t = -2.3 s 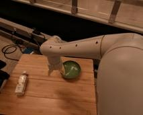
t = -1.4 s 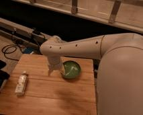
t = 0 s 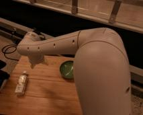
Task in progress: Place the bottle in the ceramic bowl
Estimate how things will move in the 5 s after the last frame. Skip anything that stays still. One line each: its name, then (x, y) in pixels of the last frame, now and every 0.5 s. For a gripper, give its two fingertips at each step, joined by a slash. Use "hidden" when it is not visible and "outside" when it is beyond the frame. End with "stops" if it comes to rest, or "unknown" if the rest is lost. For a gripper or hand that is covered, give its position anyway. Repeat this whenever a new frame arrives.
robot's right gripper: (33, 68)/(47, 64) (33, 69)/(47, 64) (27, 76)/(40, 70) (26, 75)/(40, 73) (26, 75)/(41, 73) (19, 77)/(34, 73) (12, 79)/(27, 75) (10, 82)/(26, 77) (12, 83)/(27, 79) (15, 83)/(29, 80) (13, 87)/(27, 83)

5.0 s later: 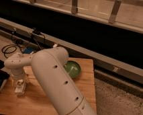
plastic bottle with white label: (22, 85) (21, 85) (22, 83) (27, 77) (35, 73) (38, 69) (47, 62) (52, 60) (56, 60) (62, 60) (69, 62)
robot's right gripper: (13, 87)/(27, 83) (17, 86)/(24, 85) (21, 85)/(22, 84) (29, 76)/(30, 75) (39, 71)/(40, 71) (38, 70)/(39, 70) (46, 62)/(47, 62) (60, 59)/(61, 59) (58, 59)/(59, 59) (61, 59)/(62, 59) (72, 62)/(74, 63)

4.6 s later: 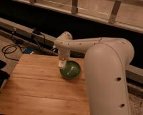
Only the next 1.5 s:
plastic bottle with white label: (63, 60) (70, 62) (72, 63) (72, 63)
robot's right gripper: (64, 59)/(64, 60) (73, 63)/(74, 63) (70, 62)/(75, 64) (66, 61)/(79, 64)

